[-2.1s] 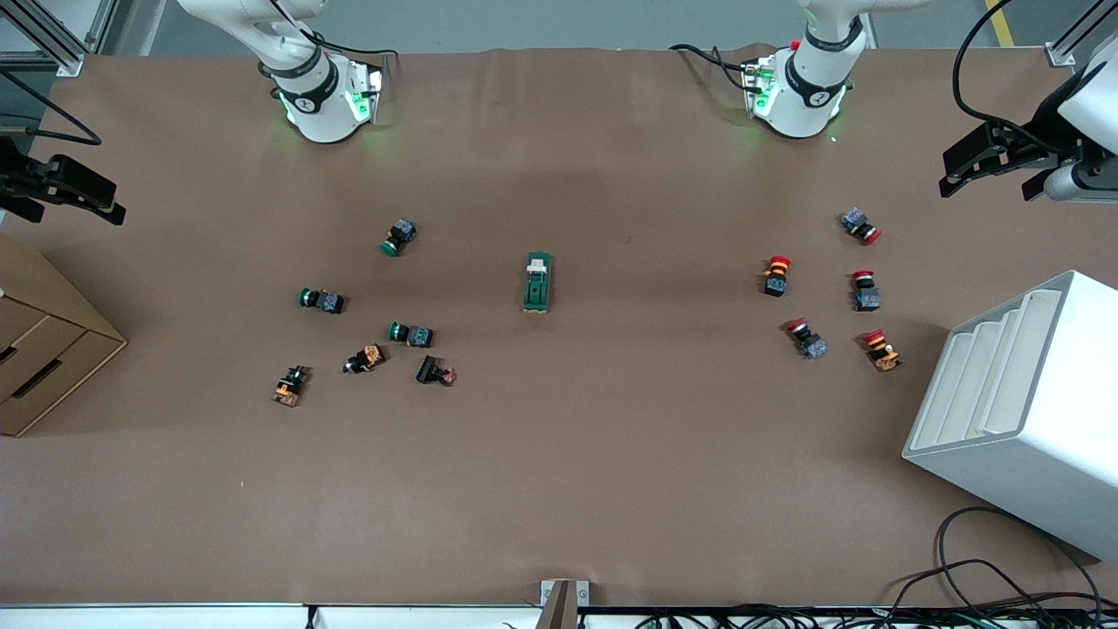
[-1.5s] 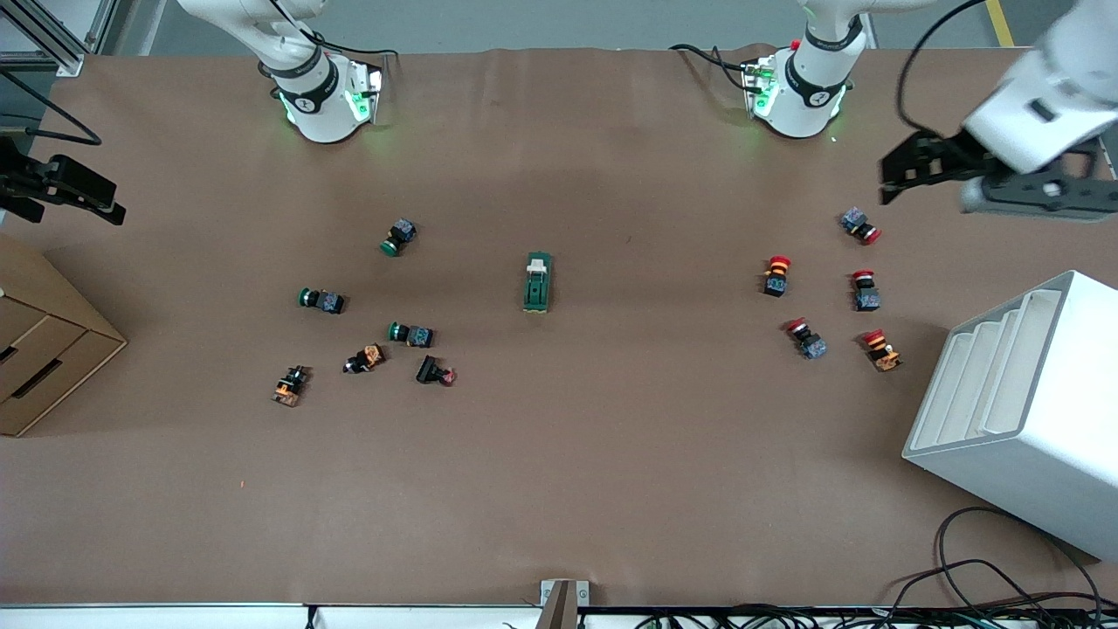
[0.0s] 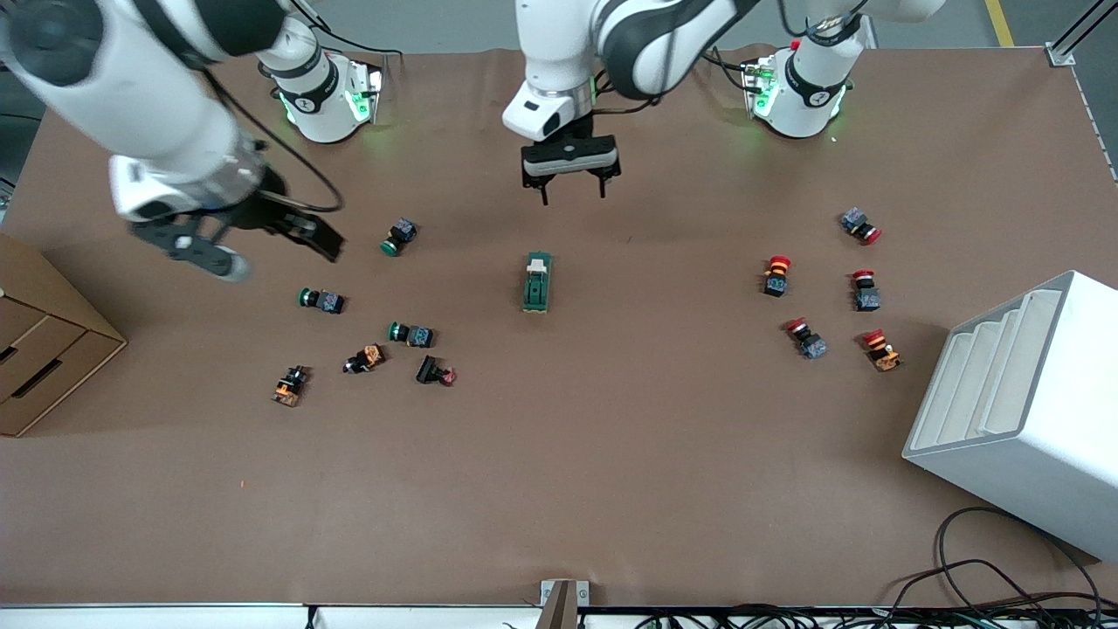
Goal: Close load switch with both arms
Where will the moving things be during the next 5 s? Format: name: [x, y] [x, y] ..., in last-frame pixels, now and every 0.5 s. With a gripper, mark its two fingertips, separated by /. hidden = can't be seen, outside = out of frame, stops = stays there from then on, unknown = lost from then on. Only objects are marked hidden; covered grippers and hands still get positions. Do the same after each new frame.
robot's left gripper: [547, 202]/[599, 195] [524, 212]/[569, 202] [520, 227]/[562, 221] [523, 240]/[565, 237] [521, 241]/[562, 240] stops
robot's right gripper: [276, 230]/[332, 255] [387, 245]/[433, 276] [456, 263]/[496, 295] [513, 262]/[547, 292] [529, 256]/[561, 284] [537, 254]/[568, 283] [538, 255]/[568, 283] [539, 260]/[569, 289] [541, 268]/[569, 299] [536, 282]/[565, 313] [526, 292]/[556, 322]

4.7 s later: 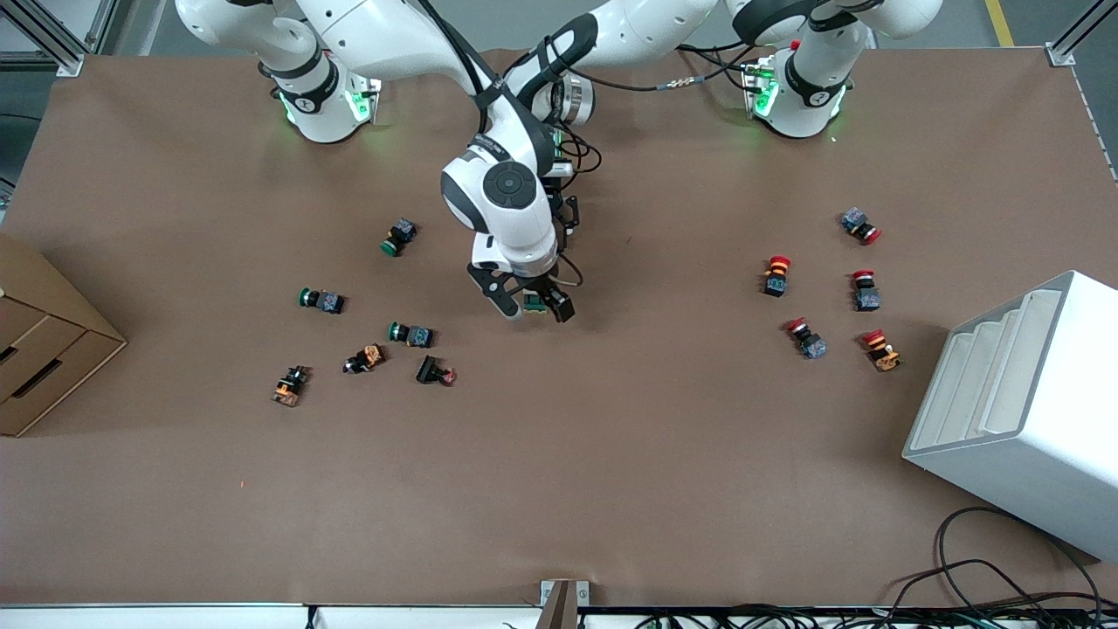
robot's left gripper: [522, 248]/[563, 248] [521, 248]/[563, 248] [519, 248]/[561, 248] [519, 248]/[561, 248] [519, 249]/[561, 249] [511, 249]/[554, 243] [494, 247]/[541, 232] [548, 250]/[601, 227] [602, 262]/[660, 237] [725, 274]/[796, 258] [796, 281]/[870, 271]
robot's right gripper: [532, 286]/[561, 317] [526, 294]/[555, 324] [530, 302]/[560, 333] [531, 312]/[560, 342] [494, 345]/[528, 376] [364, 369]/[413, 389] [208, 346]/[269, 346] [98, 307]/[165, 305] [69, 296]/[137, 296] [65, 256]/[136, 254] [66, 227]/[139, 223]

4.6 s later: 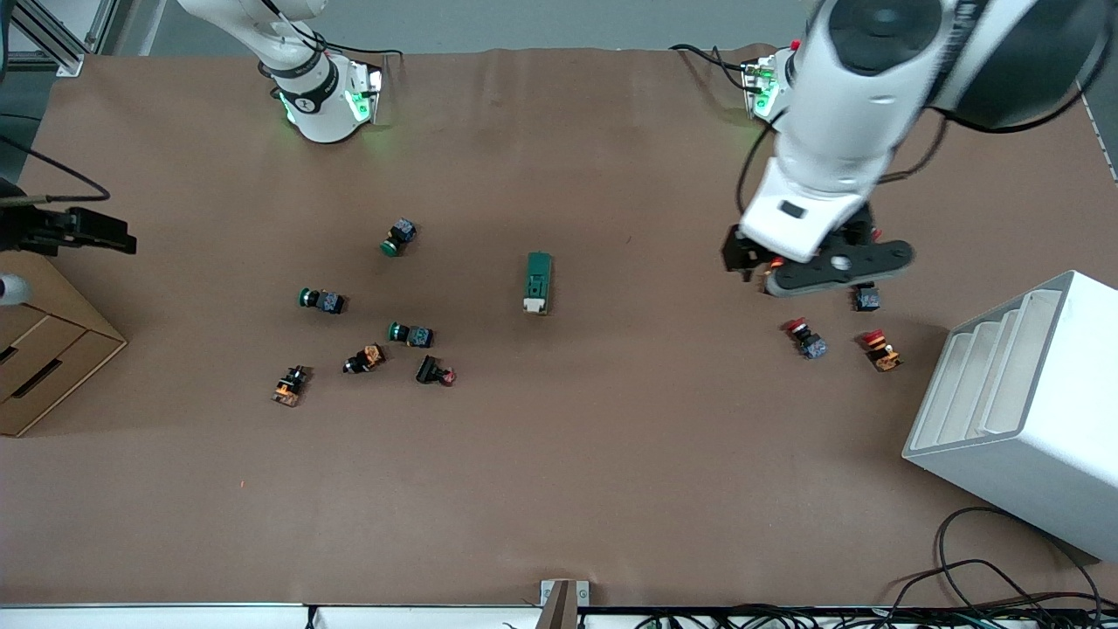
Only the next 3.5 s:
robot's left gripper: [747, 275]/[819, 261] [808, 283]/[882, 274] [864, 273]/[943, 272] [963, 246]/[1045, 248] [973, 242]/[1055, 244] [977, 240]/[1059, 242] [980, 218]/[1063, 219] [945, 192]/[1022, 195]
robot's right gripper: [59, 248]/[132, 246] [65, 220]/[138, 217] [44, 194]/[120, 191] [44, 189]/[120, 185] [34, 188]/[111, 185] stops

